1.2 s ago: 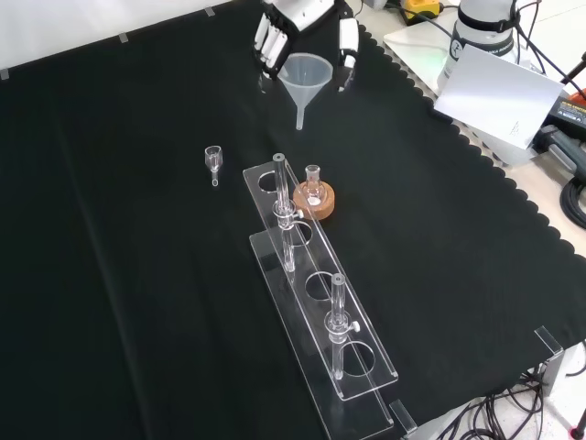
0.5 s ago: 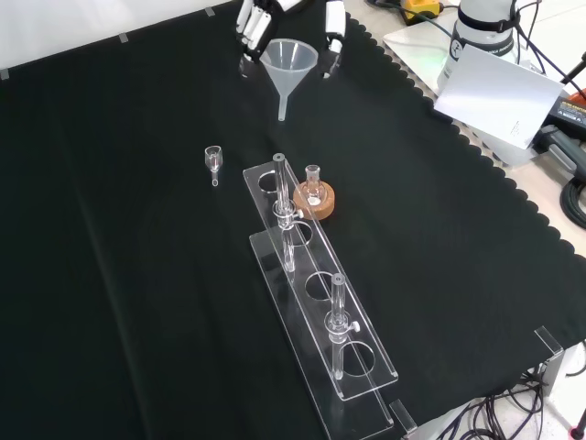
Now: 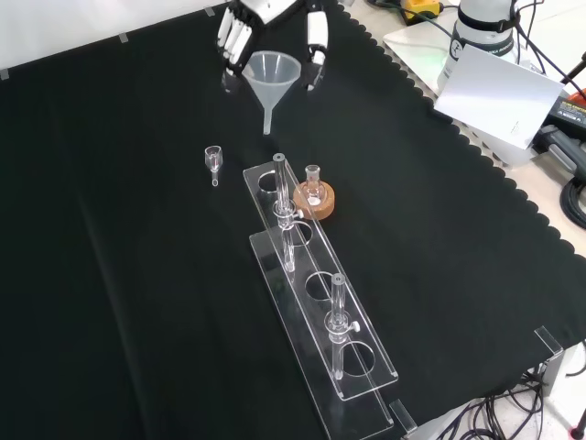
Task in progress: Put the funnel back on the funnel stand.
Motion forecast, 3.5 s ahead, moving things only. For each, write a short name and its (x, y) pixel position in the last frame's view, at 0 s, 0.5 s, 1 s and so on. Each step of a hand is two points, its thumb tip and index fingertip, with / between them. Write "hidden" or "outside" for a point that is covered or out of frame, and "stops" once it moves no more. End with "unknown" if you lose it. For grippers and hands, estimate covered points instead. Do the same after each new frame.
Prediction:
translucent plastic funnel: (271, 81) (271, 98) (270, 115) (270, 132) (267, 147) (263, 161) (262, 173) (266, 173)
five-fingered robot hand: (308, 89)/(230, 90) (308, 107)/(230, 108) (308, 124)/(231, 125) (308, 141)/(231, 143) (304, 156)/(230, 159) (300, 166)/(225, 171) (297, 169)/(218, 175) (313, 148)/(223, 150)

